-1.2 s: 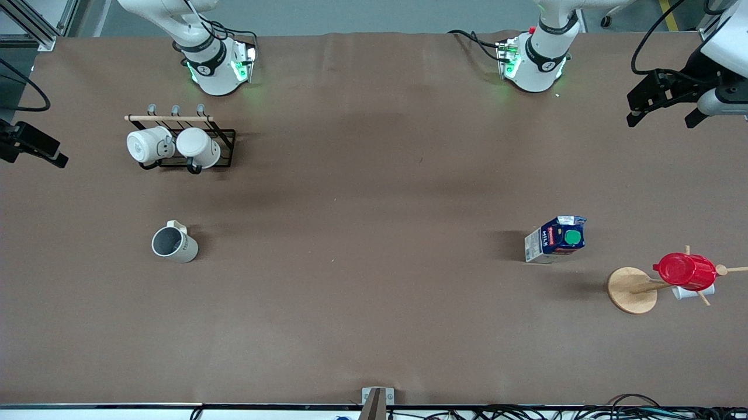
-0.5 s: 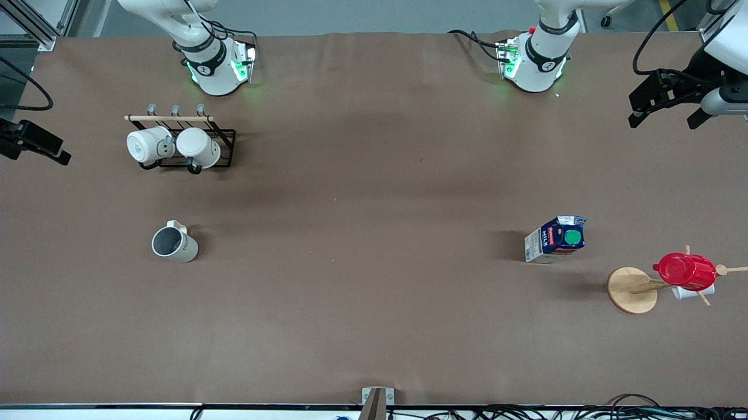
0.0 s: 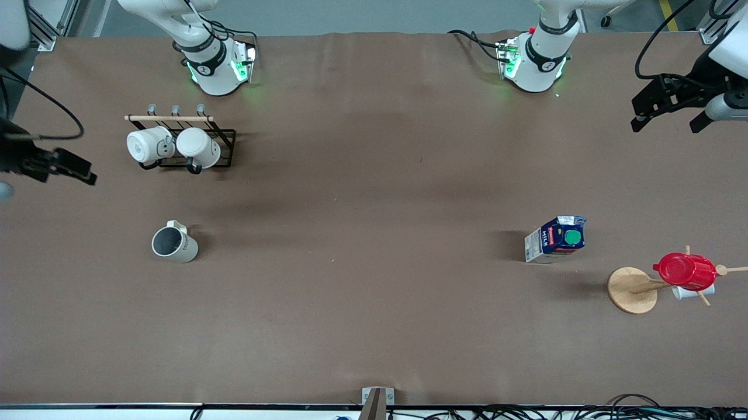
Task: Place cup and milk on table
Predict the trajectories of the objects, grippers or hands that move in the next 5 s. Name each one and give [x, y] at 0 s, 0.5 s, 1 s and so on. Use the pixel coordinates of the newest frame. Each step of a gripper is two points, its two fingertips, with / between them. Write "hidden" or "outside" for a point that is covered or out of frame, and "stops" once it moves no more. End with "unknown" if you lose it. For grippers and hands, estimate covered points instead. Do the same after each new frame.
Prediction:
grey mug: [174, 243] [174, 243] [174, 243] [174, 243] [181, 239] [235, 235] [297, 232] [338, 227] [350, 223] stops
robot's left gripper: [635, 129]/[689, 129] [637, 137]/[691, 138] [637, 137]/[692, 138] [634, 142]/[688, 142] [633, 143]/[686, 144] [632, 143]/[686, 144] [621, 156]/[672, 157] [579, 214]/[621, 215] [565, 235]/[603, 236] [557, 237]/[594, 238] [561, 234]/[579, 235]
robot's right gripper: [49, 178]/[92, 181] [105, 224]/[142, 222] [135, 241]/[167, 236] [153, 241]/[169, 238] [166, 239]/[168, 239] [201, 232]/[202, 233] [284, 222]/[286, 223] [332, 217]/[333, 218] [341, 214]/[342, 215] [341, 213]/[342, 214] [335, 210]/[346, 217]

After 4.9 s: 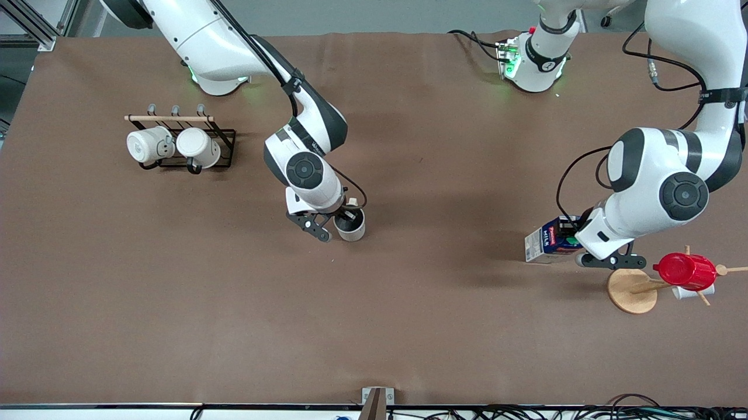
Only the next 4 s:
blue and white milk carton: [554, 239] [540, 241] [459, 223] [394, 214] [386, 211] stops
robot's left gripper: [559, 234]/[581, 235] [546, 233]/[563, 234] [456, 212]/[472, 210] [386, 204]/[400, 201] [377, 203]/[393, 199] [378, 212]/[413, 202] [476, 212]/[521, 203] [599, 167]/[653, 161] [642, 137]/[694, 136]
robot's right gripper: [337, 211]/[345, 216] [310, 211]/[337, 226] [181, 206]/[218, 220] [43, 177]/[89, 183] [18, 161]/[65, 167] [3, 147]/[52, 152] stops

